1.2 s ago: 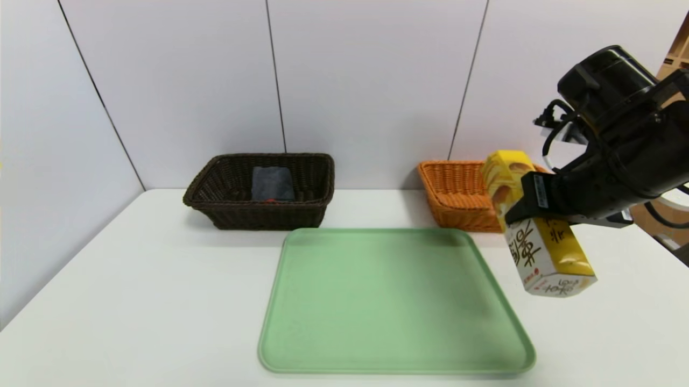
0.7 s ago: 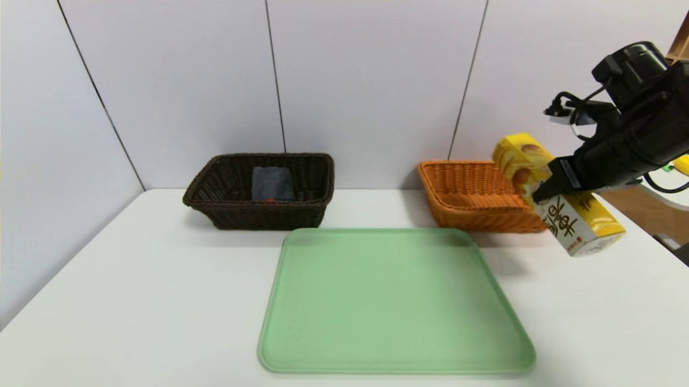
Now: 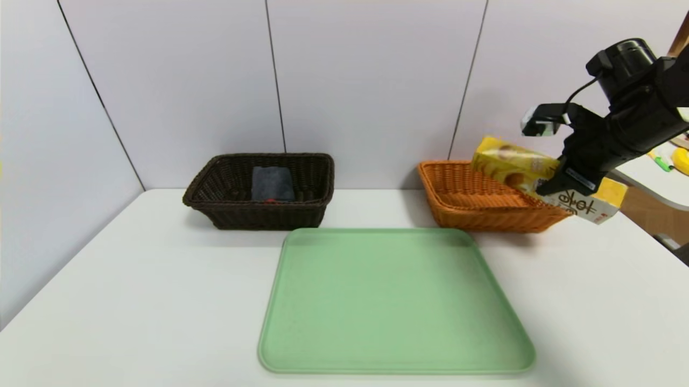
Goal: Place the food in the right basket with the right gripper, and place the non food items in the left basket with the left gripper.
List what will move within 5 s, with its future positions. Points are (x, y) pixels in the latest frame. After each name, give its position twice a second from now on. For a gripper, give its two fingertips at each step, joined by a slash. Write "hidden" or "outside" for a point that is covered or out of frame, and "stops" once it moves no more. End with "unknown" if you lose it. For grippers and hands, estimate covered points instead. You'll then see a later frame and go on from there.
yellow and white snack box: (549, 180) (527, 180) (515, 174) (514, 168) (506, 177) (499, 187) (493, 191) stops
robot's right gripper: (543, 194)/(551, 175) (522, 198)/(524, 178) (518, 187)/(518, 167) (519, 181)/(518, 160) (512, 191)/(511, 171) (508, 199)/(507, 179) (506, 204)/(505, 173) (516, 190)/(516, 150) (556, 184)/(568, 137) (621, 202)/(674, 166) outside

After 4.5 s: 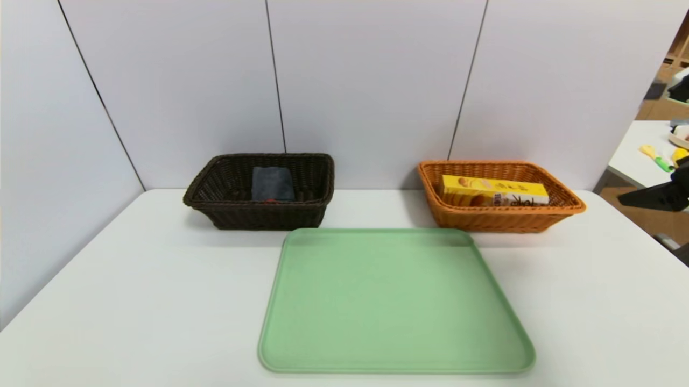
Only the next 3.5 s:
robot's right gripper: (625, 205)/(680, 170) outside outside outside outside outside stops

